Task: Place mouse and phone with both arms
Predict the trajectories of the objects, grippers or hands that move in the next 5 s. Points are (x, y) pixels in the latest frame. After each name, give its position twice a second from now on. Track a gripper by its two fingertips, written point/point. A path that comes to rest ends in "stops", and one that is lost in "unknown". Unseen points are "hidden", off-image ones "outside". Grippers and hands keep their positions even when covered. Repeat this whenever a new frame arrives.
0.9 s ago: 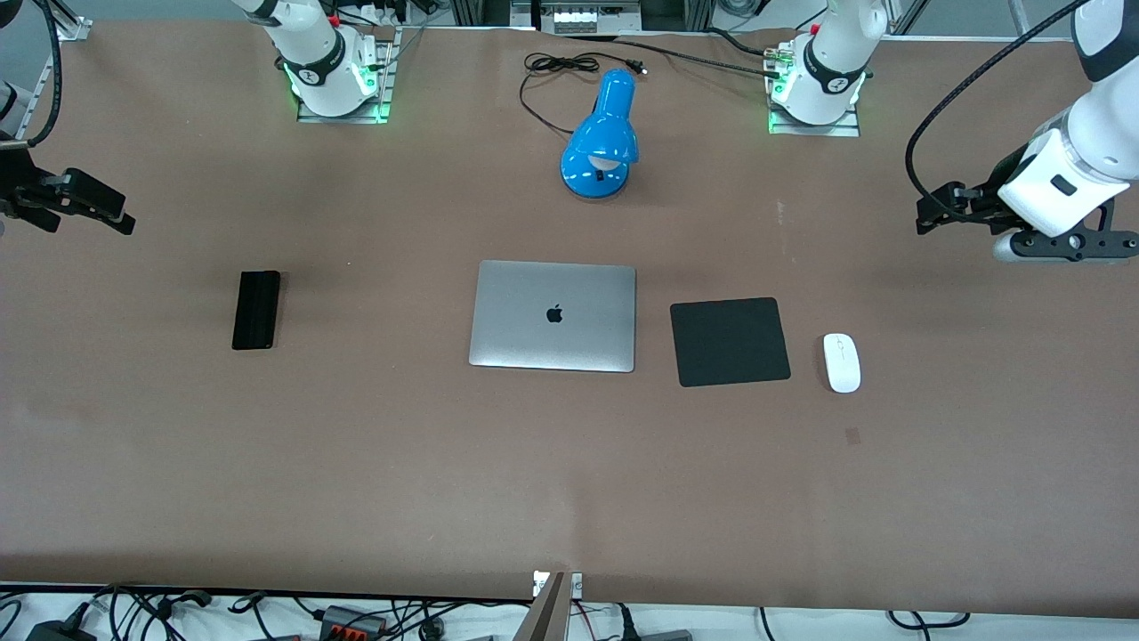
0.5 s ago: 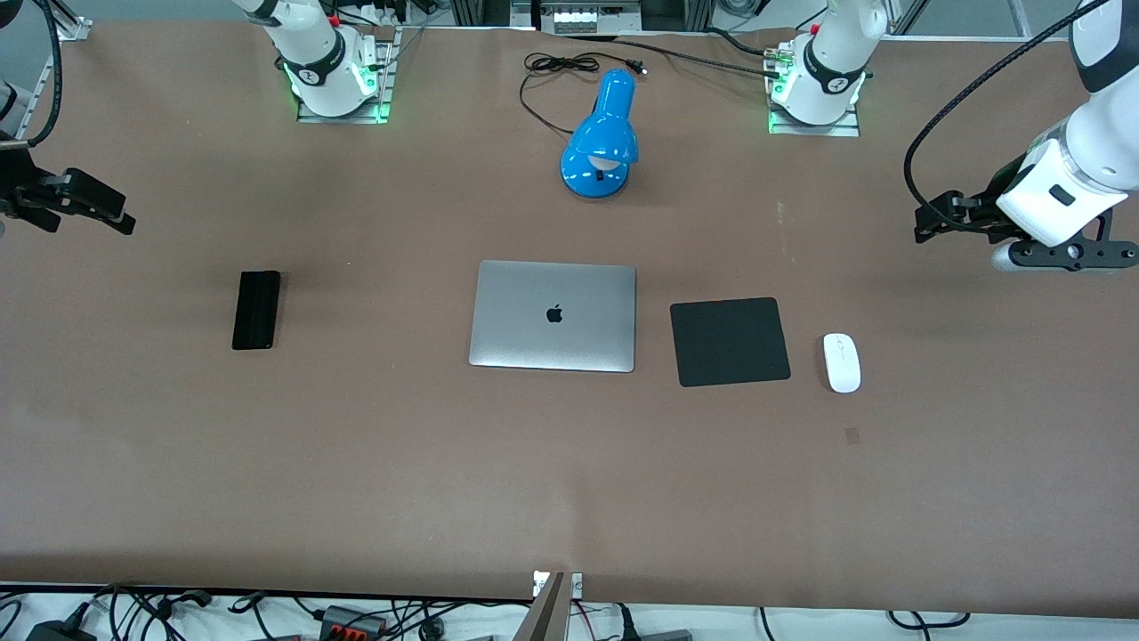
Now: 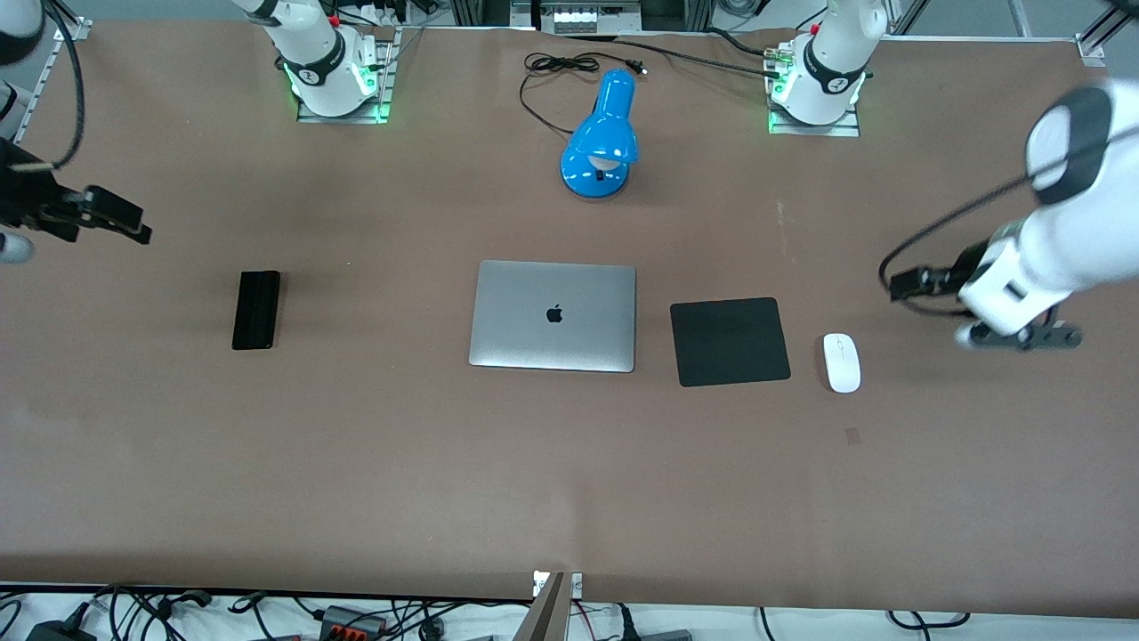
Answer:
black phone: (256, 310) (256, 310) (256, 310) (256, 310) (256, 310) (256, 310) (257, 310) (261, 310) (276, 310) (306, 311) (382, 312)
white computer mouse: (842, 361) (842, 361) (842, 361) (842, 361) (842, 361) (839, 360) (787, 339) (737, 330) (733, 333) stops
robot's left gripper: (894, 293)/(954, 294) (864, 346)/(917, 346) (828, 357)/(874, 359) (819, 362)/(863, 364) (823, 367)/(864, 370) (825, 368)/(855, 370) (759, 340)/(790, 344) (716, 333)/(746, 337) (714, 336)/(747, 341) (764, 336)/(814, 339) (921, 303)/(983, 295)
robot's right gripper: (78, 236)/(145, 237) (147, 281)/(204, 283) (192, 304)/(242, 307) (213, 310)/(259, 315) (221, 310)/(266, 315) (228, 312)/(272, 317) (233, 313)/(277, 318) (241, 314)/(278, 318) (244, 313)/(279, 316) (286, 318)/(323, 317) (360, 316)/(397, 320)

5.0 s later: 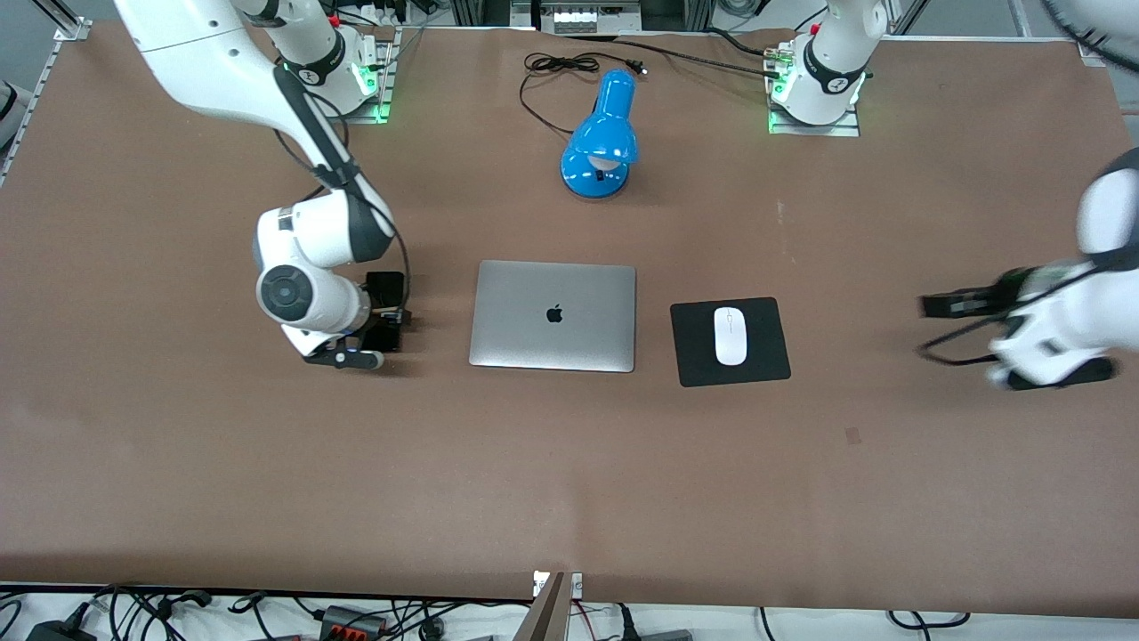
black phone: (383, 312) (417, 310) stops
robot's left gripper: (924, 302)/(986, 294) (936, 268)/(1002, 267) (926, 265)/(994, 259) (930, 242)/(994, 234) (932, 234)/(997, 225) (940, 245)/(1007, 237) stops
robot's right gripper: (361, 316)/(398, 319) (394, 314)/(430, 320) (401, 313)/(437, 319) (400, 319)/(444, 328) (321, 322)/(379, 327) (155, 319)/(222, 324) (47, 302)/(120, 305) (56, 278)/(128, 279) (79, 234)/(148, 235) (64, 230)/(135, 232) (68, 225)/(138, 226)

